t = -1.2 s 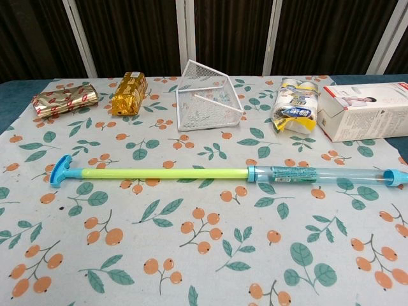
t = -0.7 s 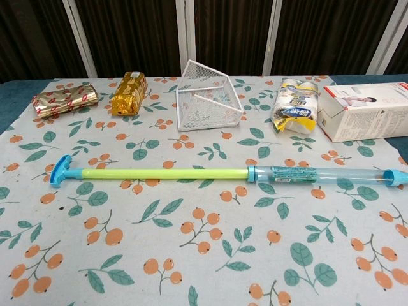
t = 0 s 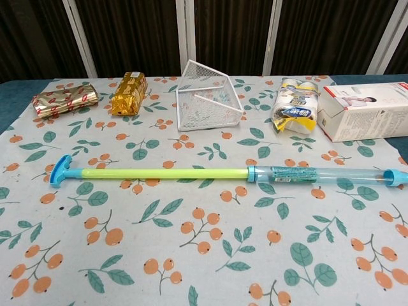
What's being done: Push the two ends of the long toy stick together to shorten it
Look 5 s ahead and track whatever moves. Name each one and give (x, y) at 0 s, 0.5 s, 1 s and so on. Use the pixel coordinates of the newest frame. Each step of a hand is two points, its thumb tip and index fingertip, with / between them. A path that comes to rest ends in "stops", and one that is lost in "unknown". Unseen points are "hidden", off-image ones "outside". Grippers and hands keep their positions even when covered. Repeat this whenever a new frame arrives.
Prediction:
left robot hand: outside (18, 167)/(33, 139) (66, 169)/(76, 151) (76, 176)/(83, 162) (76, 178)/(82, 166) (74, 181)/(79, 170) (74, 178)/(78, 168) (75, 172)/(79, 162) (71, 170)/(76, 159) (68, 170)/(72, 159) (66, 169)/(71, 158)
right robot hand: outside outside outside outside outside outside outside outside (407, 159)/(405, 111) (407, 174)/(404, 133) (407, 191)/(403, 163)

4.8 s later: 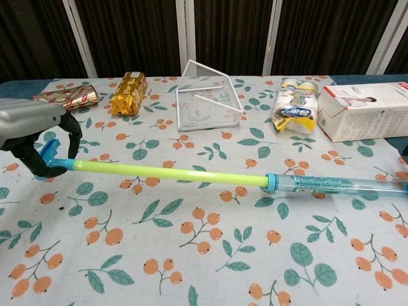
blue and green toy water pump stick: (233, 178) (233, 178) (233, 181) (231, 180) (232, 169) (228, 160) (228, 161) (232, 166) (237, 168) (235, 179) (230, 202)
left robot hand: (66, 170)/(71, 159) (66, 168)/(71, 157) (66, 170)/(70, 160) (65, 171)/(70, 160) (72, 167)/(78, 156) (85, 162)/(91, 150) (104, 163)/(110, 151) (122, 170)/(126, 158) (131, 173)/(136, 162) (134, 183)/(147, 154) (96, 179)/(123, 130)
right robot hand: (407, 188)/(403, 155) (407, 196)/(404, 174) (407, 201)/(405, 189) (407, 201)/(403, 187) (396, 183)/(387, 169) (377, 170)/(368, 157) (354, 173)/(344, 159) (343, 177)/(335, 162) (344, 175)/(335, 160) (345, 175)/(332, 153) (360, 173)/(335, 119)

